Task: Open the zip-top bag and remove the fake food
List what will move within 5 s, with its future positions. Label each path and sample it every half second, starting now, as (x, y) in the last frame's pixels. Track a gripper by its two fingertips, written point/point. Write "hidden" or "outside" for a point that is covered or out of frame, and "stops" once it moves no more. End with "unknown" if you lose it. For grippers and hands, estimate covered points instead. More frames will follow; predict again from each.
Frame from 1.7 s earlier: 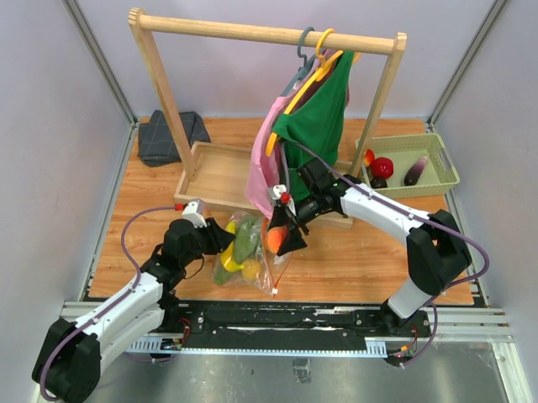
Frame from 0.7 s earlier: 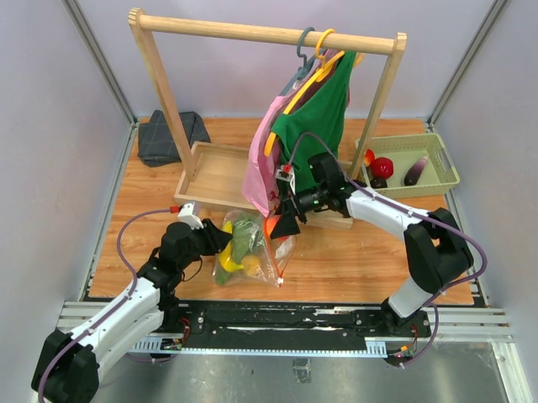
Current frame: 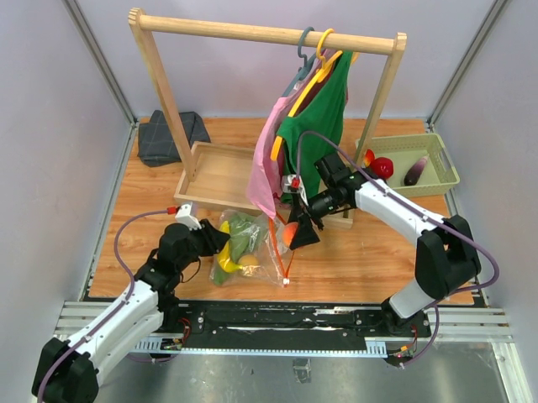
orange fake peach: (293, 234) (305, 241) (326, 236) (353, 225) (380, 213) (391, 203) (399, 190) (408, 178) (414, 170) (408, 170) (408, 172)
robot's left gripper: (221, 235)/(228, 234) (213, 228)/(229, 226) (212, 219)/(229, 217) (212, 216)/(229, 214) (211, 217)/(230, 216) (210, 218)/(230, 216) (208, 218)/(228, 215) (207, 220)/(227, 217) stops
robot's right gripper: (290, 246)/(287, 229) (307, 257)/(299, 236) (325, 252)/(318, 230) (348, 239)/(347, 218) (375, 224)/(380, 207) (383, 210)/(391, 196) (392, 189)/(405, 179) (399, 172)/(417, 167) (404, 162)/(422, 161) (396, 165)/(413, 164) (395, 167)/(412, 166)

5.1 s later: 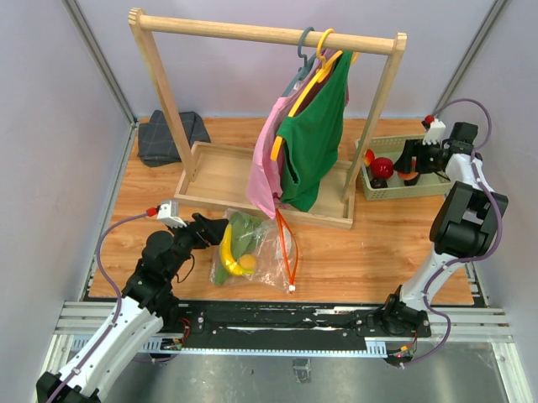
purple fake eggplant: (416, 171) (427, 171) stops
robot's left gripper: (206, 221)/(226, 219) (206, 221)/(226, 219) (205, 221)/(225, 218) (206, 223)/(226, 220) (209, 224)/(228, 222) (215, 230)/(233, 227) (217, 237)/(235, 231) (223, 246)/(235, 242) (231, 248)/(239, 246) (233, 247)/(241, 245) (235, 247)/(243, 245)
robot's right gripper: (394, 167)/(412, 166) (393, 168)/(414, 166) (394, 168)/(416, 162) (386, 182)/(408, 170) (369, 204)/(381, 183) (335, 240)/(332, 212) (307, 255)/(298, 234) (285, 256)/(281, 248) (272, 272)/(267, 263) (263, 275)/(253, 257) (260, 284)/(246, 263)

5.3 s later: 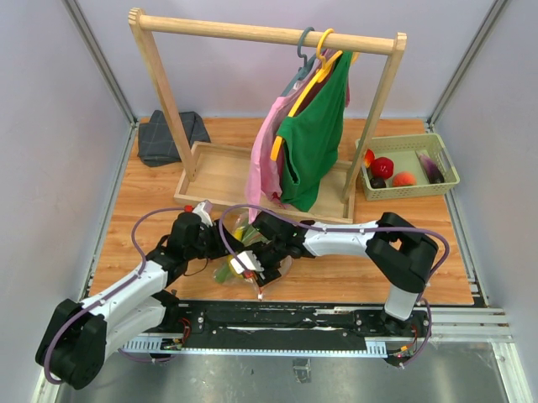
yellow fake lemon: (250, 268) (261, 258) (272, 255) (275, 245) (287, 243) (299, 241) (313, 238) (332, 229) (352, 221) (370, 215) (382, 209)
robot's left gripper: (236, 247)/(243, 245) (233, 244)/(240, 241) (231, 245)/(239, 243) (230, 245)/(238, 243) (227, 242)/(235, 240) (218, 235)/(232, 231) (216, 230)/(233, 226) stops
robot's right gripper: (257, 282)/(246, 265) (265, 270)/(257, 255) (279, 263)/(271, 247) (279, 254)/(274, 238) (292, 253)/(286, 237) (304, 252)/(297, 235) (318, 248)/(312, 231) (335, 240)/(332, 224) (354, 230)/(355, 215) (370, 226)/(373, 212) (382, 218)/(386, 205)

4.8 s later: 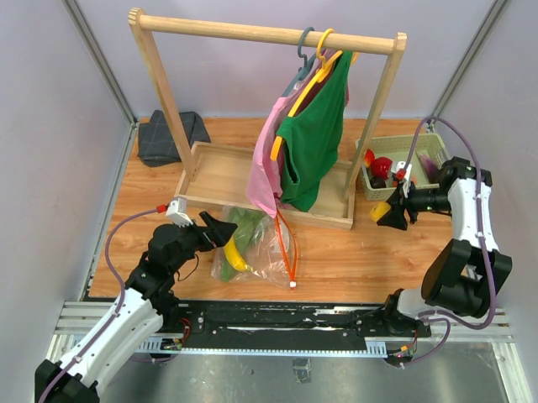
yellow fake lemon: (380, 212) (385, 205) (389, 197) (392, 188) (394, 181) (396, 174) (402, 167) hidden (400, 155) (399, 157) (398, 161)
robot's right gripper: (378, 221)/(383, 208) (385, 214)/(390, 201) (387, 205)/(394, 193) (389, 197)/(397, 185) (390, 191)/(399, 180) (393, 181)/(402, 172) (397, 173)/(408, 167) (400, 166)/(413, 163) (400, 157)/(423, 154) (408, 153)/(437, 147) (404, 157)/(432, 149)

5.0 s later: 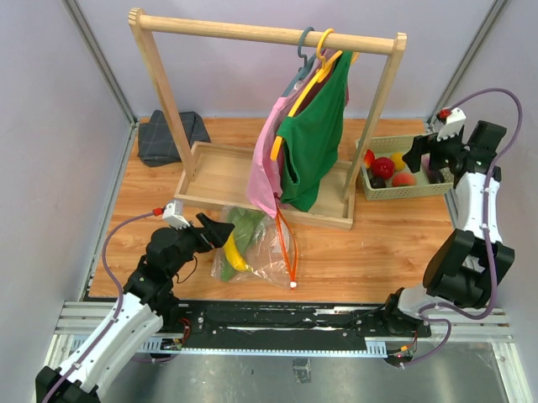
robot's left gripper: (213, 229)/(232, 224) (214, 230)/(233, 225) (216, 228)/(234, 224) (216, 229)/(234, 224) (217, 229)/(235, 224) (218, 229)/(236, 224) (218, 231)/(237, 225) (222, 232)/(238, 227) (227, 233)/(236, 231) (229, 235)/(236, 233) (231, 239)/(236, 236)
robot's right gripper: (404, 157)/(431, 149) (386, 180)/(408, 167) (370, 213)/(383, 190) (342, 245)/(343, 216) (329, 257)/(323, 226) (316, 263)/(305, 235) (304, 254)/(296, 227) (286, 247)/(284, 238) (285, 249)/(282, 241) (279, 253)/(279, 250) (266, 247)/(268, 243)

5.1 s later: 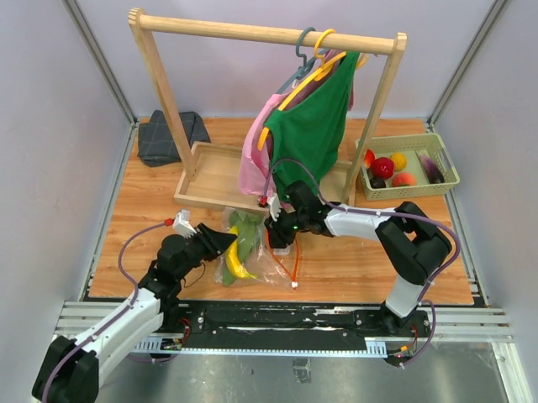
yellow fake banana: (235, 258) (235, 259) (235, 258) (235, 256) (235, 254) (235, 251) (239, 248) (246, 247) (252, 246) (260, 242) (269, 239)
robot's right gripper: (266, 247)/(268, 242) (261, 249)/(264, 246) (258, 258)/(261, 252) (256, 264)/(257, 256) (254, 274)/(253, 261) (252, 275)/(251, 268) (258, 266)/(257, 262) (270, 264)/(269, 260) (277, 261)/(276, 258) (286, 256)/(284, 253) (297, 251)/(295, 247)

